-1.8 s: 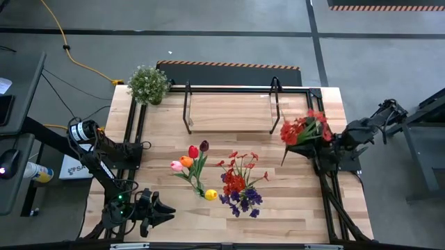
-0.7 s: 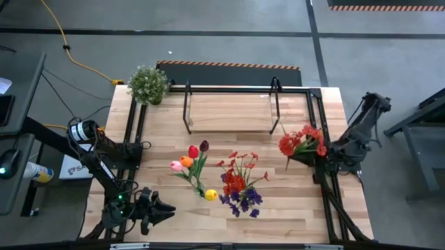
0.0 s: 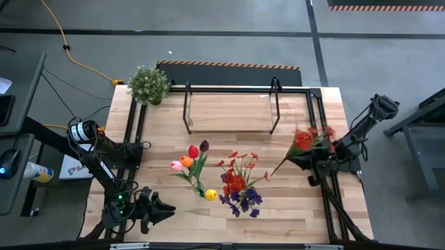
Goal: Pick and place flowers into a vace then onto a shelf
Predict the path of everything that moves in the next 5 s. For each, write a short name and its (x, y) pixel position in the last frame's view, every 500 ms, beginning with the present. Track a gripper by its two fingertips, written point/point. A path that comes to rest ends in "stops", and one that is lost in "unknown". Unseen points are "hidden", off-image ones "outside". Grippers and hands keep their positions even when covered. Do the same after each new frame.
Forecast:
red flower bunch: (307, 144) (286, 154) (278, 155) (275, 156) (270, 158) (267, 161) (265, 163) (264, 165) (265, 167) (268, 173) (272, 181)
white vase with purple and red flowers: (241, 189) (241, 189) (241, 189) (241, 189) (241, 189) (241, 189) (241, 190) (243, 192) (244, 193) stops
robot's right gripper: (286, 158)/(286, 158) (268, 167)/(268, 167) (261, 172)/(261, 172) (260, 171)/(260, 171) (257, 172)/(257, 172) (254, 175)/(254, 175) (255, 179)/(255, 179) (255, 182)/(255, 182) (256, 185)/(256, 184) (260, 195)/(257, 190) (265, 201)/(261, 197)

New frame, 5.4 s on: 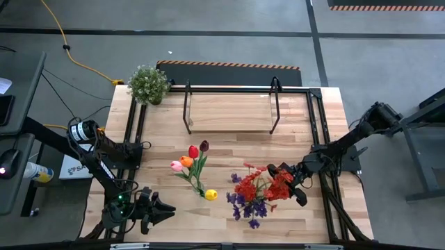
robot's right gripper: (269, 200)/(266, 197) (269, 200)/(266, 196) (271, 200)/(265, 195) (274, 202)/(268, 197) (276, 203)/(269, 198) (277, 200)/(269, 196) (279, 199)/(270, 195) (281, 198)/(272, 194) stops

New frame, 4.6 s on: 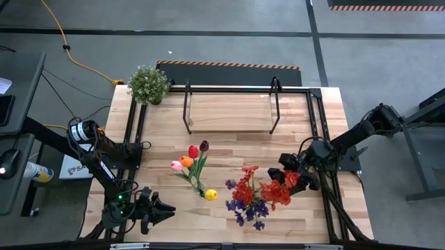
red flower bunch: (277, 192) (276, 192) (274, 191) (271, 191) (270, 191) (270, 191) (269, 190) stops
robot's right gripper: (284, 197)/(275, 195) (282, 198)/(274, 196) (280, 199)/(272, 195) (277, 196)/(269, 193) (279, 197)/(269, 193) (282, 198)/(270, 194) (280, 196)/(268, 191) (283, 188)/(270, 184) (295, 176)/(279, 171) (319, 163)/(302, 154) (301, 168)/(291, 158)

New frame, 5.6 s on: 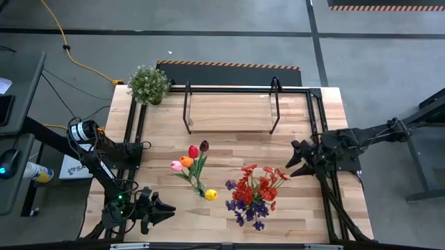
robot's right gripper: (290, 176)/(285, 168) (294, 179)/(290, 173) (302, 187)/(298, 181) (308, 200)/(304, 195) (298, 210)/(293, 203) (285, 211)/(282, 202) (274, 202)/(272, 193) (273, 203)/(271, 195) (277, 201)/(276, 193) (270, 205)/(269, 197) (262, 207)/(262, 198)

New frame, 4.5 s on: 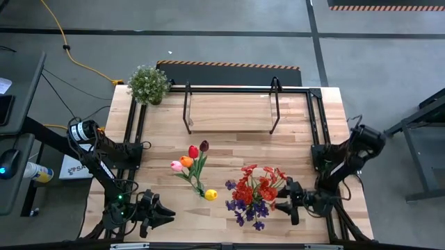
red flower bunch: (268, 187) (268, 187) (268, 187) (269, 187) (269, 188) (269, 188) (269, 188) (269, 187) (269, 187) (269, 186) (275, 176)
white vase with purple and red flowers: (248, 197) (248, 197) (248, 197) (248, 197) (248, 197) (248, 197) (247, 196) (247, 195) (247, 195) (246, 193) (252, 182)
robot's right gripper: (270, 205)/(269, 197) (262, 207)/(262, 198) (259, 211)/(258, 201) (259, 211)/(258, 202) (259, 213)/(258, 203) (258, 211)/(258, 197) (252, 207)/(252, 193) (250, 207)/(249, 193) (250, 207)/(249, 193) (249, 205)/(248, 191) (248, 202)/(247, 194)

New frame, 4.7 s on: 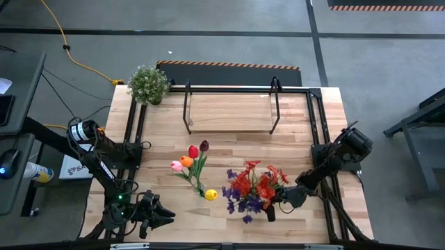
red flower bunch: (268, 185) (279, 169) (290, 153) (301, 137) (306, 112) (303, 92) (273, 80) (273, 80) (280, 82) (278, 82) (275, 84)
white vase with purple and red flowers: (246, 192) (255, 176) (265, 160) (274, 144) (279, 114) (276, 92) (250, 82) (252, 83) (259, 86) (257, 87) (254, 88)
robot's left gripper: (175, 216)/(174, 221) (175, 215)/(174, 221) (175, 215)/(174, 220) (176, 214)/(174, 220) (176, 214)/(175, 219) (176, 210)/(175, 215) (176, 208)/(175, 214) stops
robot's right gripper: (248, 204)/(247, 191) (247, 202)/(247, 194) (246, 193)/(246, 185) (257, 156)/(260, 148) (265, 123)/(270, 117) (262, 105)/(267, 101) (242, 96)/(248, 91) (252, 101)/(258, 97) (252, 103)/(258, 99) stops

